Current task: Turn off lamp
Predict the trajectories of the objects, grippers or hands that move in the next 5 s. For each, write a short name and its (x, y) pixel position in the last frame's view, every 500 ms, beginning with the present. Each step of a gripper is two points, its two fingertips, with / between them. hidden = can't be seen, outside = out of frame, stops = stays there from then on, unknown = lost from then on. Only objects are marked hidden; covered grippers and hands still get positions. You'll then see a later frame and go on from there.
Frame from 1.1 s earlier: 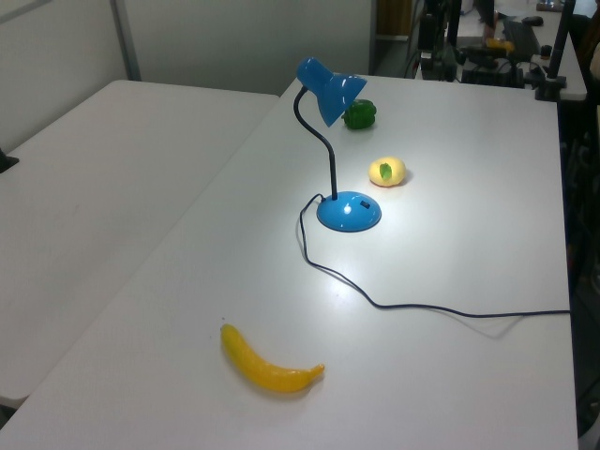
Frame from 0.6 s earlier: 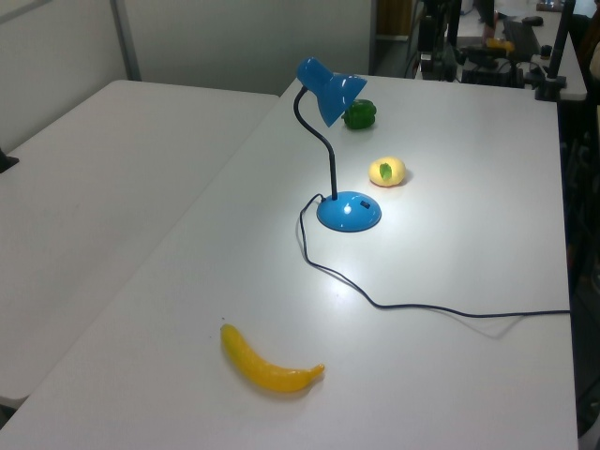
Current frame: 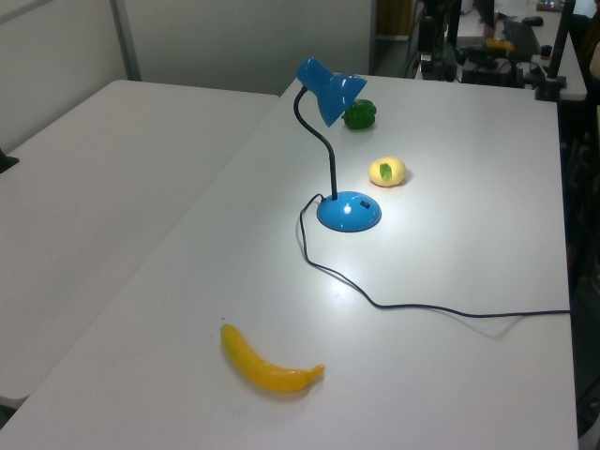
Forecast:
robot gripper: (426, 51)/(426, 47) (430, 71)/(430, 67) (434, 89)/(433, 85) (427, 138)/(427, 134) (419, 184)/(420, 180) (396, 209)/(397, 205) (378, 205)/(379, 202) (366, 206)/(367, 202) (365, 208)/(366, 204) (369, 210)/(370, 206) (382, 213)/(383, 209)

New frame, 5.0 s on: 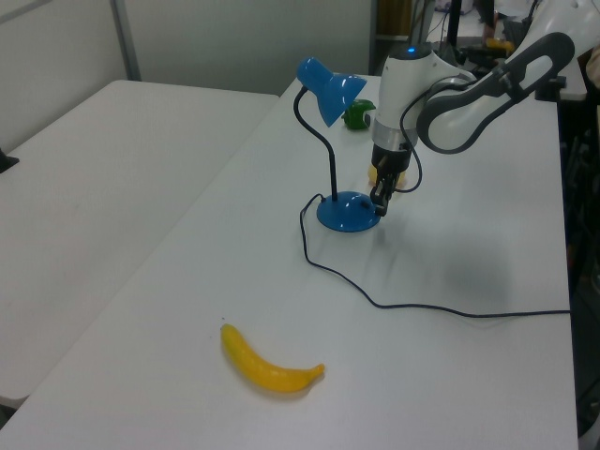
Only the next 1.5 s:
robot gripper: (380, 215)/(381, 211) (405, 197)/(405, 193) (416, 132)/(416, 129) (424, 85)/(424, 81)

